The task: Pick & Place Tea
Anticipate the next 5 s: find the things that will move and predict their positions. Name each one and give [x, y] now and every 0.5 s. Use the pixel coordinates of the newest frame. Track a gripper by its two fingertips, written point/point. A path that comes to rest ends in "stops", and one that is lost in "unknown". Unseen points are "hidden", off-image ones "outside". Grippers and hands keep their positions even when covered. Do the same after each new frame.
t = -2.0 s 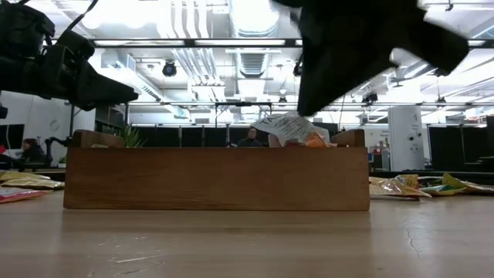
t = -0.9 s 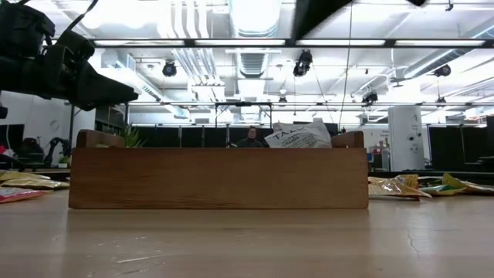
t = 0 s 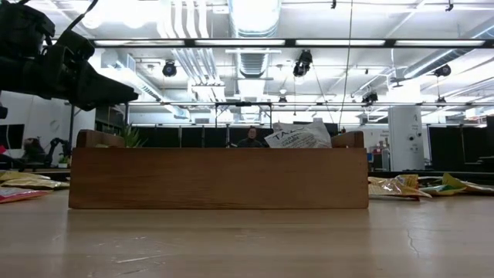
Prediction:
robot's right gripper: outside outside [387, 5]/[387, 5] [385, 29]/[385, 29] [388, 42]/[388, 42] [410, 25]/[410, 25] [411, 23]/[411, 23] [410, 28]/[410, 28] [400, 37]/[400, 37] [393, 26]/[393, 26] [392, 29]/[392, 29]

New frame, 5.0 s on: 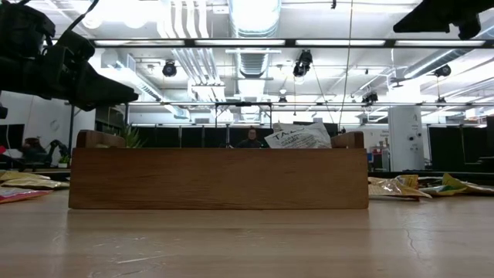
robot's right gripper: [392, 29]/[392, 29] [389, 13]/[389, 13] outside outside outside outside outside outside [394, 24]/[394, 24] [391, 61]/[391, 61] [390, 72]/[390, 72]

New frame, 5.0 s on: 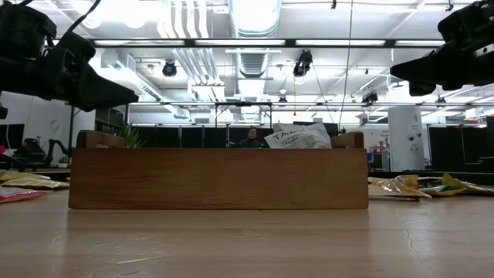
robot's left gripper: [134, 100]/[131, 96] [134, 100]/[131, 96] [134, 97]/[132, 91] [139, 66]/[137, 57] [138, 53]/[136, 42] [147, 56]/[143, 45] [168, 97]/[167, 92] [183, 136]/[185, 138] [189, 159]/[190, 166] [188, 167]/[187, 176] [192, 168]/[191, 176]

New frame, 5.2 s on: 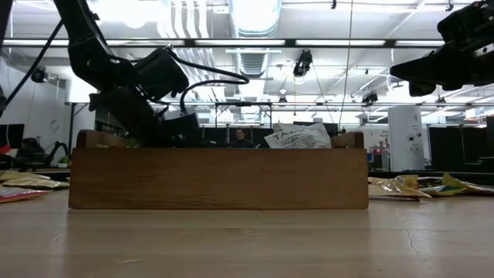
wooden box: [218, 174] [218, 174] [218, 174] [218, 174] [218, 174] [218, 174] [217, 174] [216, 174] [213, 174] [210, 173] [208, 173]
white Tazo tea packet: [299, 150] [299, 150] [299, 150] [299, 150] [299, 150] [299, 150] [295, 150] [289, 150] [281, 152] [276, 154] [275, 154]
orange tea packet: hidden hidden [269, 64] [277, 37] [304, 30] [340, 59] [344, 84] [336, 106] [325, 117] [316, 119] [314, 120]
robot's left gripper: [195, 170]/[195, 178] [197, 177]/[197, 177] [247, 107]/[247, 107] outside outside [328, 2]/[328, 2] [362, 33]/[362, 33] [341, 77]/[341, 77] [335, 63]/[335, 63] [321, 88]/[321, 87] [320, 88]/[323, 78]

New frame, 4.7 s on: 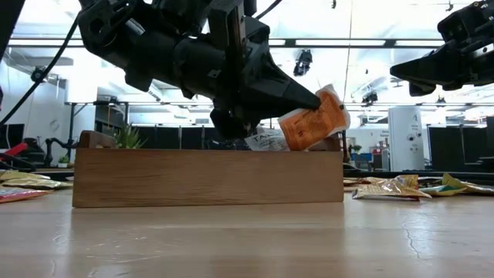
orange tea packet: [314, 120] [314, 120] [314, 120] [314, 120] [314, 120] [314, 120] [312, 121] [310, 122] [306, 120] [301, 115] [307, 100]
robot's left gripper: [321, 88]/[322, 85] [313, 84]/[317, 69] outside outside [330, 33]/[330, 33] [330, 35]/[339, 32] [329, 58]/[339, 57] [321, 70]/[331, 69] [319, 78]/[320, 78] [313, 72]/[313, 72] [308, 31]/[309, 31]

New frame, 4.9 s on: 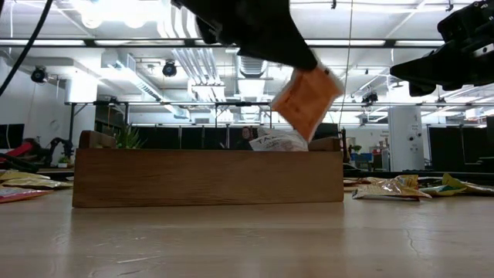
wooden box: [208, 173] [208, 173] [208, 173] [211, 173] [220, 173] [212, 173] stops
orange tea packet: [307, 98] [304, 107] [301, 116] [309, 126] [326, 124] [305, 140] [298, 141] [292, 142] stops
robot's left gripper: [314, 44]/[314, 44] [281, 29]/[281, 29] [293, 73]/[293, 73] [305, 93]/[305, 93] [337, 80]/[337, 80] [317, 100]/[318, 100] [283, 100]/[291, 100] [279, 77]/[291, 74] [249, 118]/[254, 114] [250, 133]/[255, 131] [242, 145]/[244, 143]

